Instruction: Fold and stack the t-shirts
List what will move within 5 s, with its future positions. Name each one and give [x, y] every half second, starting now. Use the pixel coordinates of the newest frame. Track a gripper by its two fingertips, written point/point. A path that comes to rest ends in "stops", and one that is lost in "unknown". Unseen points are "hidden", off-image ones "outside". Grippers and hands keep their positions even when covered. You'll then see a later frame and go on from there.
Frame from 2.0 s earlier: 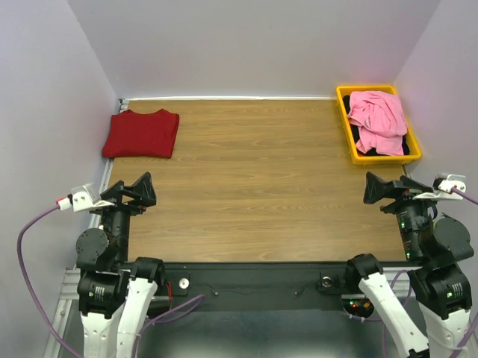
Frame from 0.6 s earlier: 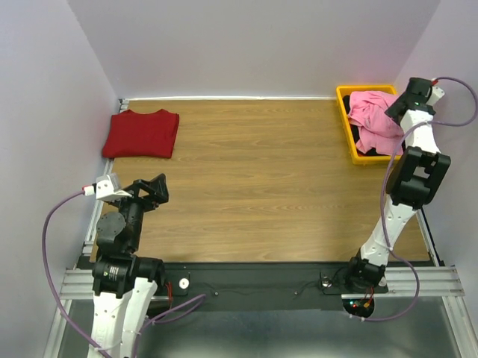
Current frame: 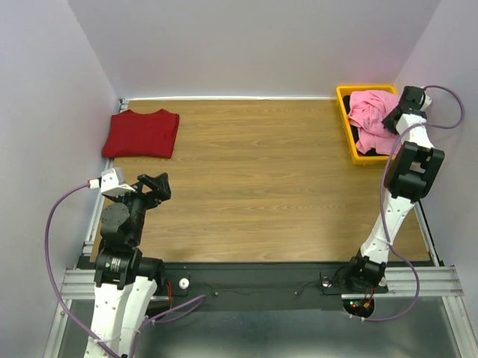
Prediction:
pink t-shirt: [376, 121] [380, 119] [347, 116] [290, 145] [263, 160] stops
robot's left gripper: [142, 181]/[165, 173] [141, 180]/[164, 173] [142, 180]/[165, 173] [148, 177]/[170, 171] [176, 181]/[196, 175] [217, 176]/[239, 176] [223, 169]/[238, 170] [202, 180]/[202, 180] [204, 168]/[220, 167] [228, 157]/[245, 162] [232, 164]/[232, 164]
robot's right gripper: [387, 125]/[390, 128] [405, 98]/[406, 98] [353, 84]/[353, 84] [244, 138]/[260, 139] [297, 144]/[307, 146] [283, 171]/[293, 173] [283, 182]/[290, 184] [302, 184]/[302, 184] [299, 180]/[308, 183] [283, 176]/[292, 179] [291, 176]/[291, 176]

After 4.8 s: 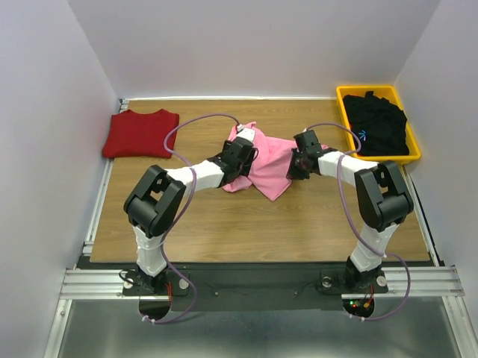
pink t-shirt: [263, 160] [267, 167] [255, 167] [254, 168] [264, 179] stops
robot's left gripper: [230, 161]/[243, 165] [209, 163]/[209, 163] [173, 142]/[173, 141] [166, 150]/[166, 150] [177, 161]/[190, 159] [168, 167]/[185, 162] [164, 174]/[179, 168] [169, 177]/[184, 173] [187, 168]/[197, 166] [200, 172]/[210, 170] [197, 170]/[207, 168]
robot's right gripper: [287, 177]/[288, 177] [326, 175]/[326, 175] [343, 150]/[343, 150] [354, 141]/[354, 141] [333, 144]/[345, 148] [327, 152]/[344, 159] [321, 162]/[338, 169] [319, 163]/[336, 170] [319, 162]/[335, 170] [318, 162]/[334, 170] [317, 166]/[334, 174]

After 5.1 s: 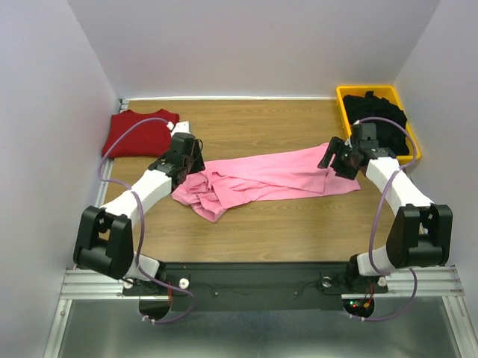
robot's left gripper: [190, 165]/[201, 163] [199, 170]/[209, 171] [200, 174]/[209, 175] [201, 173]/[209, 175] [202, 177]/[208, 179] [201, 178]/[208, 180] [205, 180]/[206, 181] [200, 174]/[200, 174] [182, 173]/[182, 173] stops
robot's right gripper: [317, 166]/[334, 174] [317, 166]/[334, 174] [317, 166]/[334, 174] [317, 166]/[334, 174] [317, 166]/[334, 174] [317, 166]/[334, 174] [317, 166]/[333, 174] [317, 166]/[333, 174] [317, 174]/[333, 181] [317, 183]/[326, 188] [317, 186]/[322, 189]

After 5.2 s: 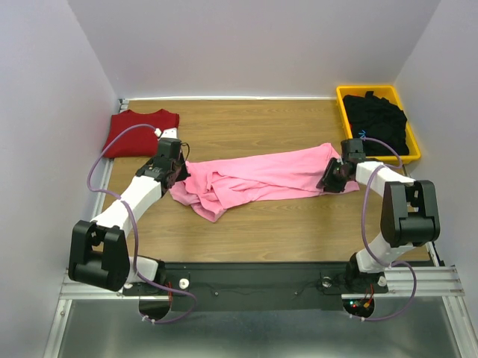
pink t-shirt: [265, 180] [265, 180] [265, 180] [257, 172] [249, 144] [247, 106] [230, 132] [243, 185] [258, 198] stops
robot's left gripper: [183, 172]/[183, 172] [182, 172]/[182, 172] [181, 171]/[181, 171] [171, 152]/[171, 152] [124, 30]/[124, 30] [96, 12]/[96, 12] [24, 52]/[24, 52] [132, 56]/[132, 56] [181, 107]/[181, 107] [187, 112]/[187, 112] [178, 117]/[178, 117]
robot's right gripper: [316, 186]/[321, 189] [315, 184]/[319, 187] [317, 186]/[317, 186] [322, 156]/[322, 156] [365, 54]/[365, 54] [395, 44]/[395, 44] [438, 78]/[438, 78] [369, 95]/[369, 95] [333, 137]/[333, 137] [334, 133]/[334, 133] [339, 129]/[339, 129]

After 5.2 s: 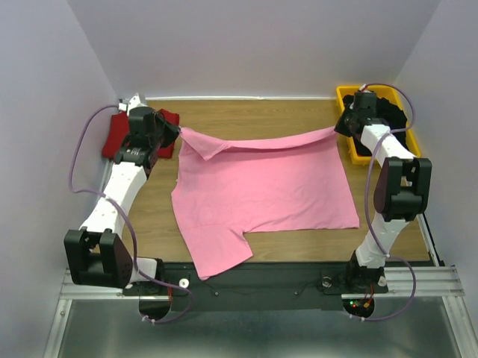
robot's left gripper: [178, 128]/[178, 128] [179, 154]/[179, 154] [185, 179]/[185, 179] [178, 194]/[187, 180] [179, 155]/[192, 147] [187, 152]/[193, 148] [180, 149]/[180, 149] [176, 153]/[176, 153] [177, 155]/[177, 155] [167, 159]/[182, 148] [174, 180]/[189, 173]
robot's right gripper: [338, 129]/[338, 129] [341, 132]/[341, 132] [340, 149]/[340, 149] [338, 155]/[338, 155] [337, 156]/[337, 156] [337, 156]/[337, 156] [344, 159]/[344, 159] [344, 160]/[344, 160] [343, 159]/[343, 159] [333, 152]/[345, 160] [291, 147]/[299, 149]

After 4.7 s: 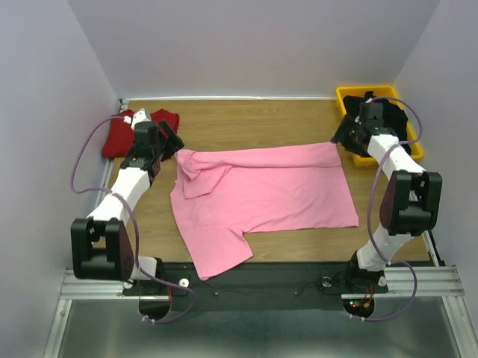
robot's left gripper: [165, 151]/[181, 141] [176, 187]/[188, 180] [183, 191]/[191, 188] [188, 190]/[188, 190] [189, 177]/[189, 177] [192, 174]/[192, 174] [190, 164]/[190, 164] [189, 167]/[189, 167] [187, 157]/[187, 157] stops
robot's right gripper: [329, 141]/[343, 148] [262, 161]/[269, 161] [232, 172]/[238, 172] [221, 179]/[226, 179] [214, 181]/[220, 182] [216, 187]/[226, 186] [217, 181]/[221, 181] [216, 178]/[221, 179] [216, 178]/[220, 179] stops

